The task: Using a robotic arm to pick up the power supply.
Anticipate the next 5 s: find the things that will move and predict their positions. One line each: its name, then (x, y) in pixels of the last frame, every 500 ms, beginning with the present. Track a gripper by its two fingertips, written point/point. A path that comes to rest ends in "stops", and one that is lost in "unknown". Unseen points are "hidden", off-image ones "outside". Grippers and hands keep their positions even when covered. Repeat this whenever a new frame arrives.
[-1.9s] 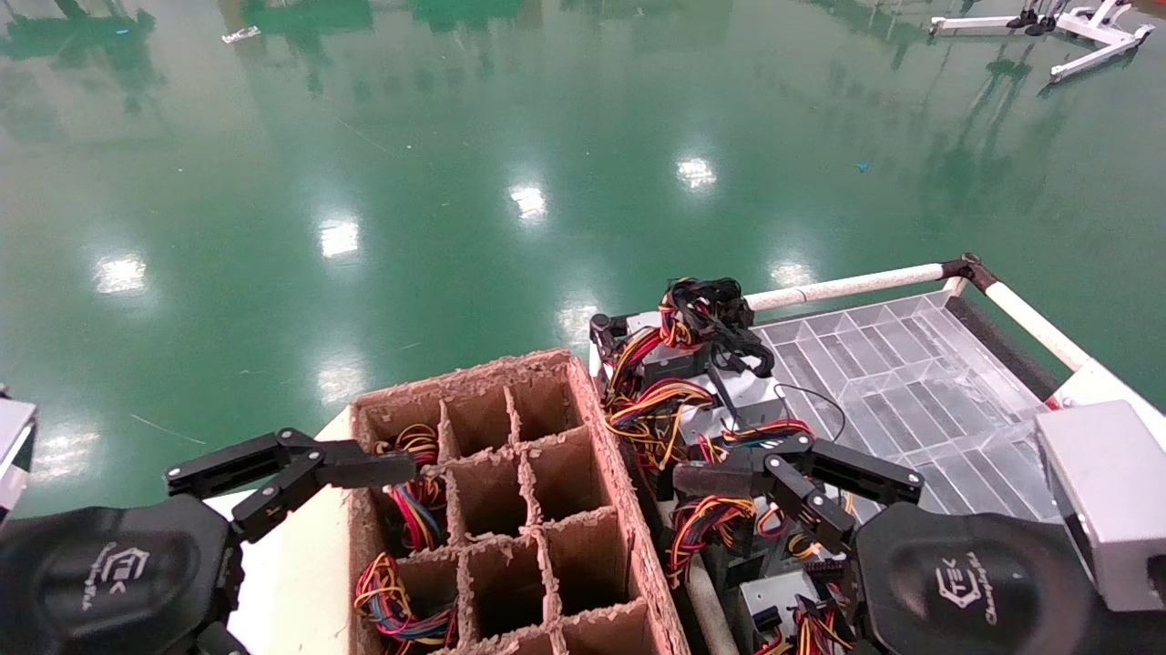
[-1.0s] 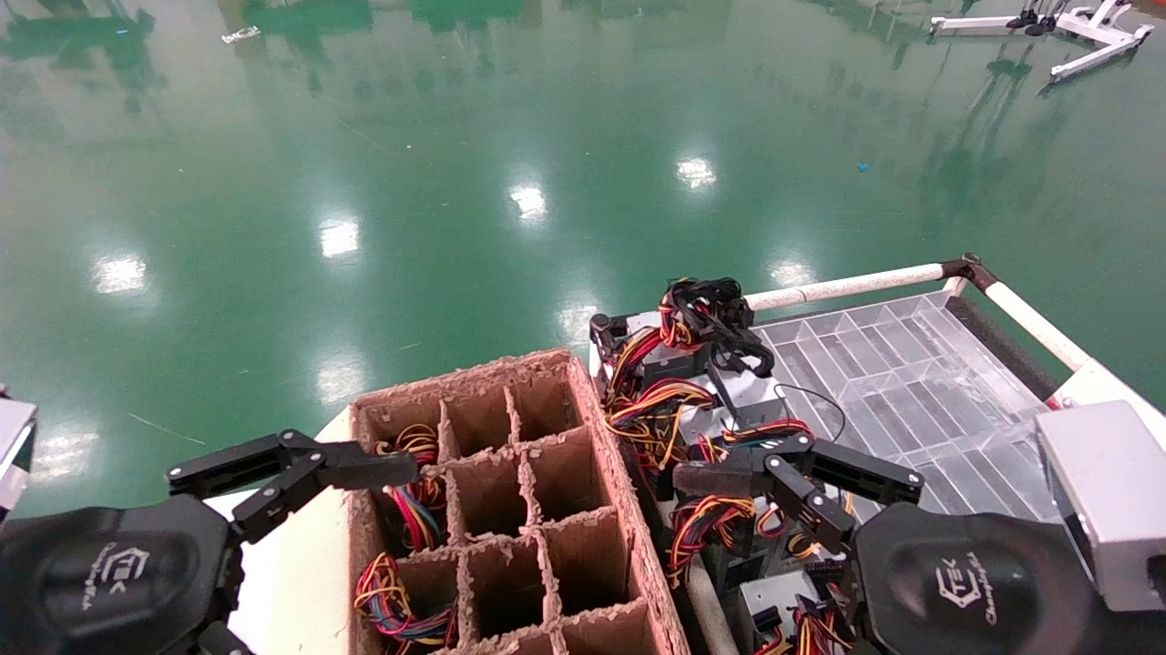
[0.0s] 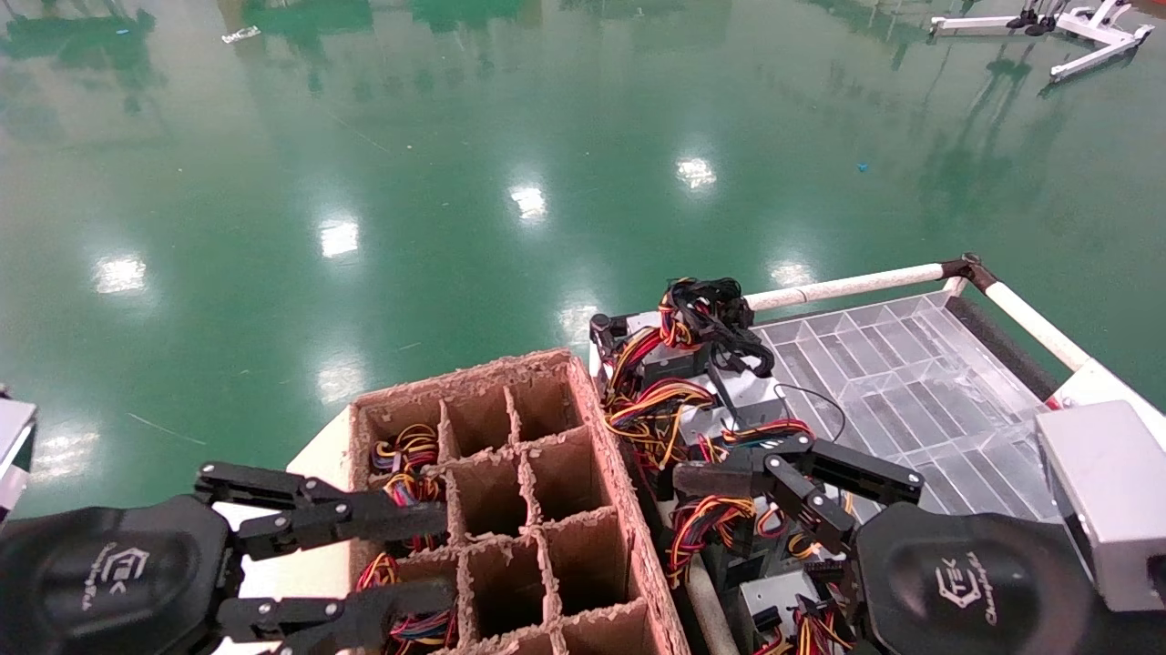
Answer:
silver power supply with colored cables: hidden hidden hidden hidden hidden hidden hidden hidden (432, 636) (524, 543) (650, 395)
robot's left gripper: (441, 597)/(440, 506) (447, 561)/(447, 536) (447, 555)/(447, 542) (445, 579)/(444, 521) (429, 628)/(430, 486) outside/(415, 467) stops
robot's right gripper: outside/(688, 521) outside/(666, 551) outside/(562, 610) outside outside outside outside outside (443, 645)/(445, 638) (549, 436)/(551, 431) (685, 236)/(687, 232)

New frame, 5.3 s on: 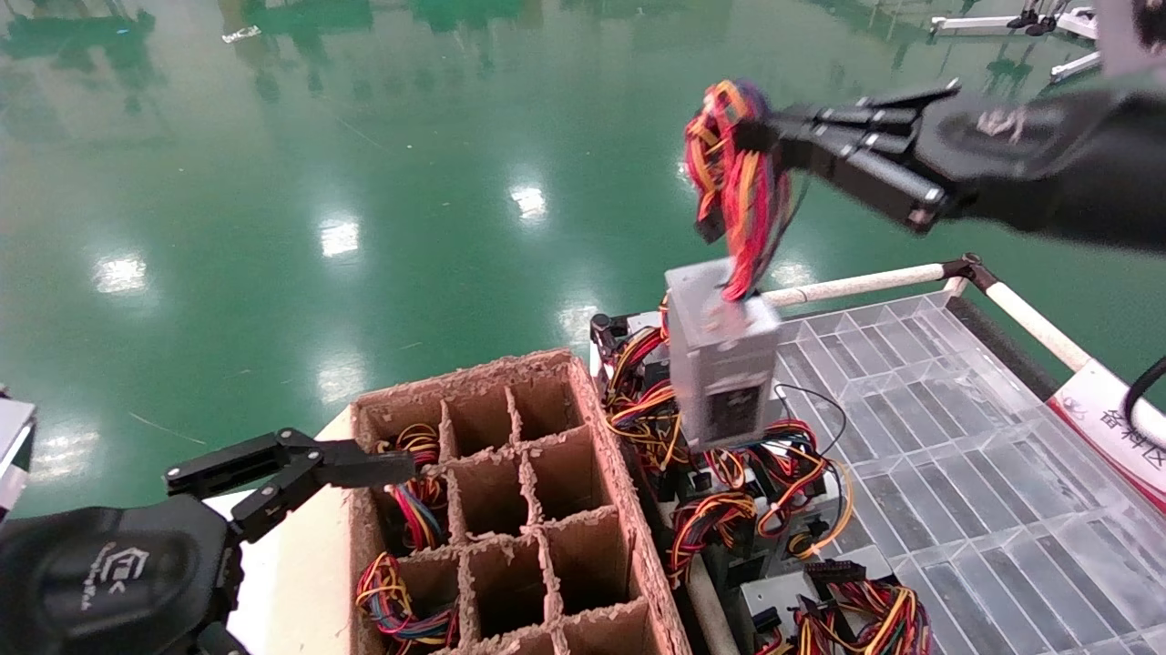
silver power supply with colored cables: (725, 306) (809, 229) (845, 234) (803, 259) (772, 274) (765, 291) (767, 319) (767, 324) (760, 323) (752, 322) (751, 322)
robot's right gripper: (740, 162)/(741, 157) (823, 89)/(825, 85) (858, 107)/(860, 103) (808, 158)/(811, 155) (760, 206)/(763, 203) (754, 214)/(757, 212) (772, 239)/(775, 237) (779, 250)/(782, 248) (772, 251)/(788, 244) (756, 244)/(795, 227) (738, 251)/(789, 218)

